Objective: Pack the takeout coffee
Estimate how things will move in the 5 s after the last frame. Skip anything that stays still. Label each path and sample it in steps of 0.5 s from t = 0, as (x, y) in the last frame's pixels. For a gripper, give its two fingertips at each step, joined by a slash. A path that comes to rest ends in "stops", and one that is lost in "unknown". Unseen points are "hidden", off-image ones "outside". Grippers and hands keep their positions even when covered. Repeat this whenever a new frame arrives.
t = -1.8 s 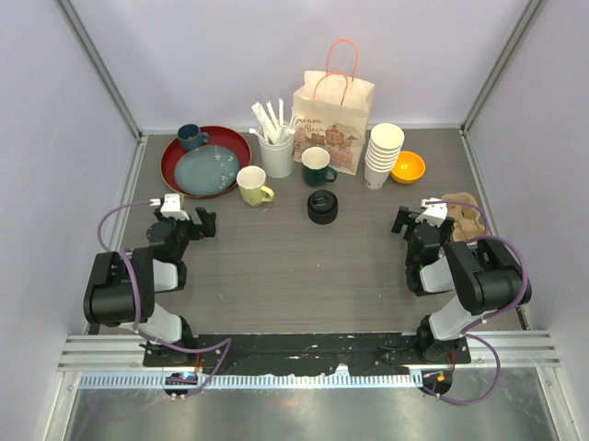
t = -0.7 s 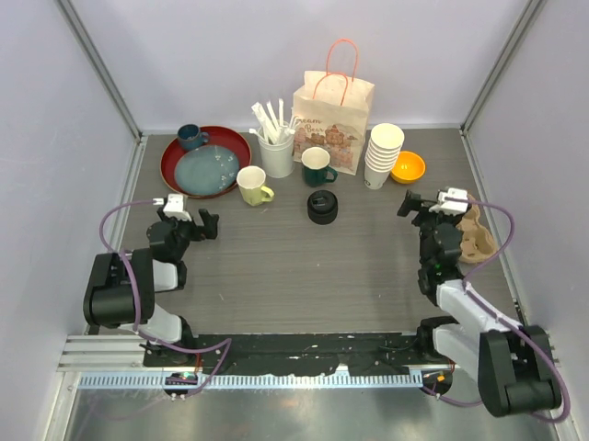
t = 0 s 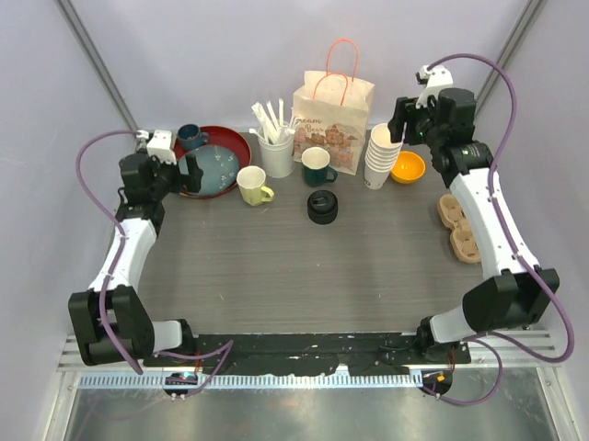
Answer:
robot's left gripper: (170, 167)/(201, 171) (182, 175)/(211, 182) (185, 176)/(215, 184) (187, 177)/(216, 186) (189, 179)/(217, 188) (189, 179)/(218, 189) (190, 180)/(218, 191) (200, 179)/(225, 189) (312, 141)/(322, 144) (349, 140)/(362, 139) (361, 137)/(373, 135)
robot's right gripper: (390, 125)/(412, 122) (364, 136)/(375, 132) (368, 138)/(375, 135) (372, 140)/(372, 140) (375, 138)/(375, 138) (378, 132)/(378, 132) (380, 123)/(380, 123) (380, 129)/(380, 129) stops

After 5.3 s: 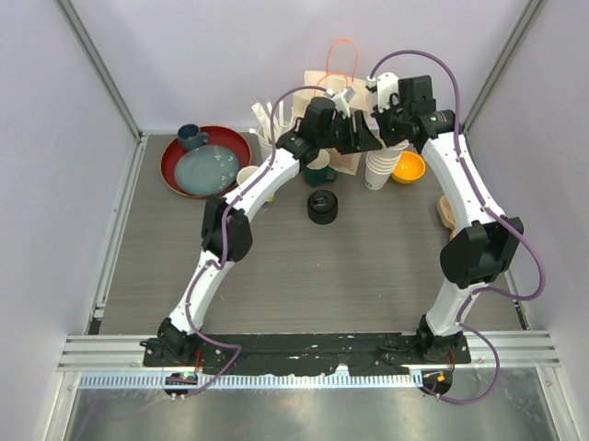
white paper cup: (392, 136) (392, 136) (393, 136) (388, 138) (365, 150) (343, 163) (279, 231) (269, 235) (261, 234) stops
robot's left gripper: (369, 147)/(380, 145) (370, 142)/(379, 139) (369, 140)/(377, 138) (368, 140)/(375, 139) (364, 138)/(373, 139) (264, 125)/(280, 132) (184, 184)/(216, 191) (171, 191)/(202, 196) (171, 191)/(202, 196) (173, 190)/(204, 196) (175, 193)/(206, 199)
robot's right gripper: (382, 136)/(382, 136) (382, 138)/(382, 138) (380, 139)/(380, 139) (385, 130)/(385, 130) (396, 112)/(396, 112) (339, 157)/(339, 157) (269, 235)/(269, 235) (262, 244)/(262, 244) (252, 241)/(252, 240) (248, 221)/(258, 195) (368, 138)/(383, 131)

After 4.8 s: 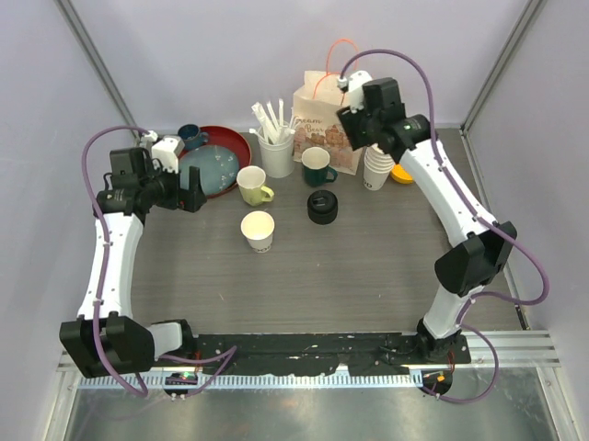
white paper cup: (384, 149) (384, 149) (384, 149) (384, 148) (384, 145) (384, 139) (379, 132) (317, 211) (303, 224) (303, 233) (304, 235)
robot's right gripper: (350, 138)/(368, 127) (369, 145)/(380, 139) (367, 143)/(373, 139) (369, 144)/(373, 142) (373, 143)/(373, 143) (381, 131)/(381, 131) (364, 114)/(364, 114) (308, 218)/(308, 218) (296, 231)/(296, 231) (297, 239)/(297, 239) (296, 245)/(299, 234)

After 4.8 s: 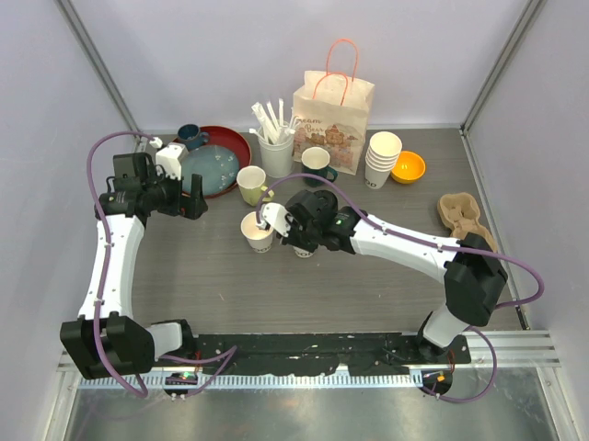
robot's left gripper: (176, 199)/(206, 206) (176, 199)/(206, 207) (177, 200)/(206, 207) (174, 210)/(204, 216) (168, 212)/(199, 218) (168, 212)/(199, 218) (168, 212)/(199, 218) stops
robot's right gripper: (297, 241)/(298, 238) (291, 227)/(303, 209) (326, 184)/(342, 181) (325, 189)/(338, 185) (321, 195)/(335, 190) (320, 199)/(332, 194) (323, 197)/(333, 193) (329, 195)/(334, 193) (332, 196)/(338, 194) (339, 192)/(339, 192) (314, 194)/(324, 190)

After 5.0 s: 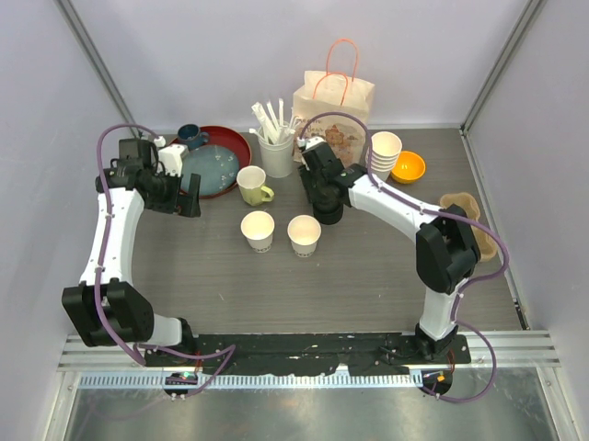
black cup lid: (328, 202) (328, 202) (328, 202) (334, 200) (341, 199) (344, 191) (292, 188) (260, 221) stops
stack of black lids: (328, 209) (328, 209) (328, 209) (336, 208) (345, 208) stops
robot's left gripper: (169, 208)/(199, 213) (169, 209)/(199, 214) (170, 209)/(200, 214) (170, 209)/(200, 214) (170, 209)/(200, 214) (173, 209)/(202, 214) (184, 215)/(211, 218) (190, 222)/(216, 224) stops
robot's right gripper: (312, 194)/(322, 190) (311, 194)/(321, 191) (313, 196)/(319, 194) (316, 200)/(320, 198) (332, 200)/(334, 200) (335, 188)/(337, 187) (288, 188)/(289, 187) (252, 231)/(252, 229) stops

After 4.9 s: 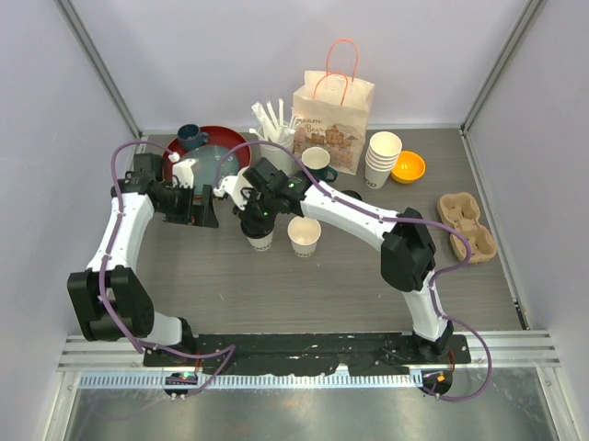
robot's left gripper: (192, 221)/(217, 224) (192, 221)/(218, 224) (194, 221)/(219, 224) (224, 209)/(234, 209) (241, 210)/(252, 208) (243, 214)/(253, 212) (245, 215)/(253, 213) (248, 217)/(256, 216) (249, 217)/(256, 217) (249, 220)/(256, 220) (248, 222)/(257, 222)
robot's right gripper: (251, 231)/(252, 230) (249, 234)/(251, 228) (246, 234)/(252, 220) (266, 191)/(275, 187) (266, 204)/(275, 201) (264, 210)/(270, 208) (266, 213)/(269, 212) (269, 215)/(272, 214) stops

